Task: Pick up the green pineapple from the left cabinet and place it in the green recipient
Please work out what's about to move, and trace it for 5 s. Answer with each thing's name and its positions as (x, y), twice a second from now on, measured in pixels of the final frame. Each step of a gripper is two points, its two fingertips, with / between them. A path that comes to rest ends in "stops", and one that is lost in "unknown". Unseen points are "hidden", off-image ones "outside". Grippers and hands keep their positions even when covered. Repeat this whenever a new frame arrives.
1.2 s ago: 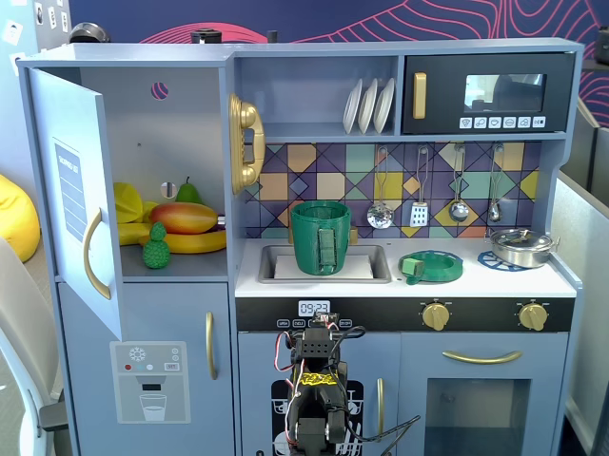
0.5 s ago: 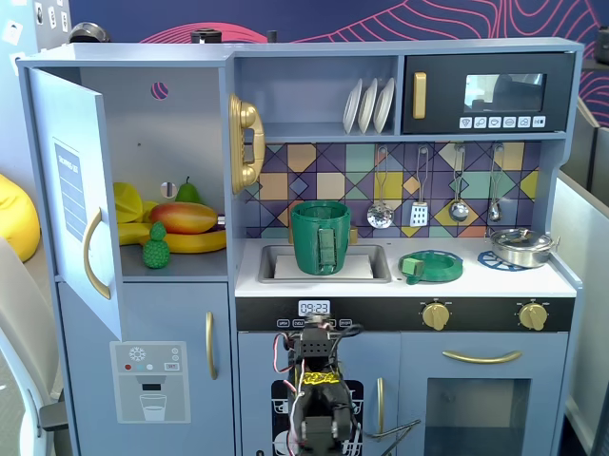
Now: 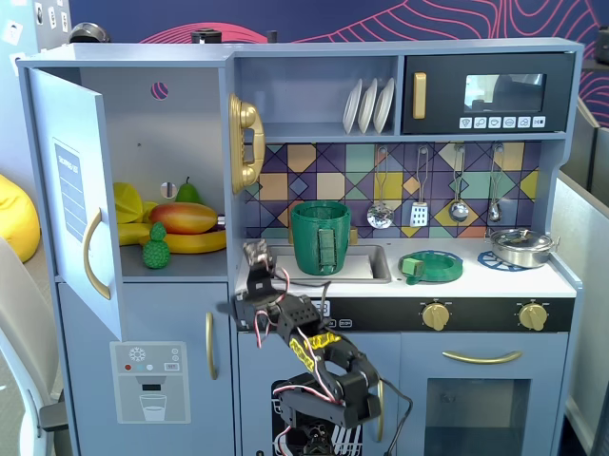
green toy pineapple: (156, 247) (156, 247) (156, 247) (156, 247) (156, 247) (156, 247) (159, 246) (189, 235) hidden hidden hidden
gripper: (239, 294)/(230, 297) (209, 250)/(171, 259) (197, 244)/(158, 257) (177, 239)/(138, 253) (174, 240)/(135, 251) (172, 237)/(131, 247) (166, 234)/(151, 239) (182, 234)/(175, 239) (274, 205)/(266, 209) (334, 180)/(326, 181) (334, 184)/(325, 185)

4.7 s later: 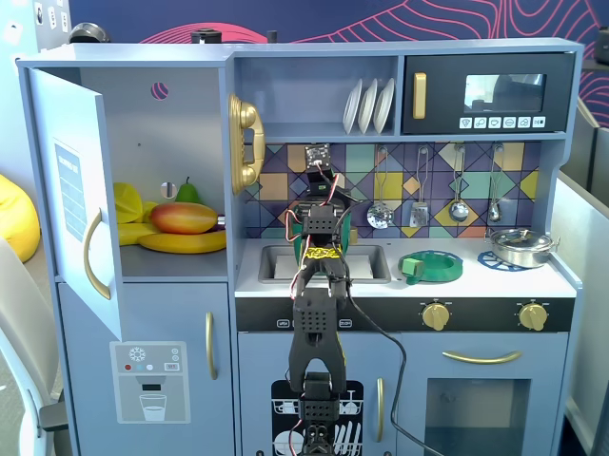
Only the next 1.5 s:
gripper: (336, 178)/(328, 179) (331, 180)/(310, 182) (332, 185)/(298, 187) (328, 282)/(295, 282)

